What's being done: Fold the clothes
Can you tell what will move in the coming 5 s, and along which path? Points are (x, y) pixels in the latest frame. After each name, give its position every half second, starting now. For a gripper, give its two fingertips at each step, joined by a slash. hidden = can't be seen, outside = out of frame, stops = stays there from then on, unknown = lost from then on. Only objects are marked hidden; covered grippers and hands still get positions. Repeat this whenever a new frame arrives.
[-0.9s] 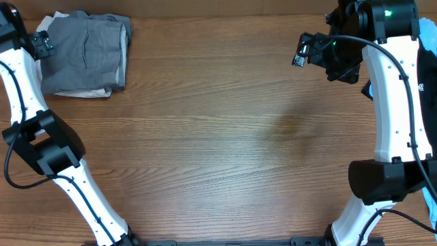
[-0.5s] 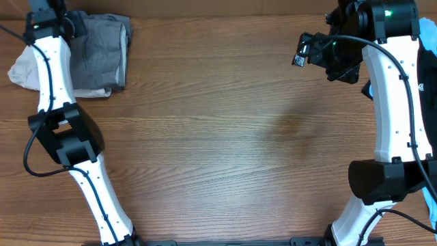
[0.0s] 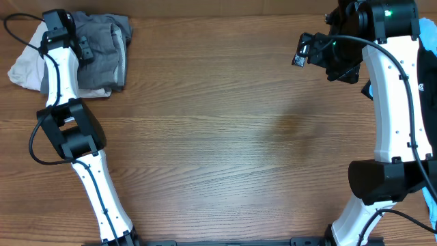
robot's left gripper: (76, 55)/(78, 55) (69, 11)/(75, 9) (106, 50)/(112, 48) (54, 46)/(86, 33) (41, 44)/(80, 27) (62, 144)/(118, 143) (79, 206)/(137, 205) stops
robot's right gripper: (293, 64)/(329, 76) (293, 64)/(329, 76) (293, 65)/(329, 76) (292, 64)/(327, 76) (321, 70)/(362, 81) (329, 156)/(370, 162) (324, 133)/(364, 139) (323, 131)/(362, 138) (324, 130)/(364, 138) (310, 133)/(345, 133) (310, 138)/(342, 137)

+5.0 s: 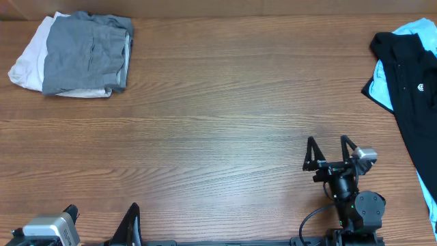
robot's left gripper: (78, 206)/(136, 204) (78, 206)/(136, 204) (78, 206)/(136, 204) (76, 196)/(136, 199) (102, 142)/(149, 153) (110, 143)/(144, 139) (114, 145)/(146, 139) (117, 146)/(152, 144) stops
robot's right gripper: (310, 138)/(342, 137) (317, 138)/(352, 137) stops

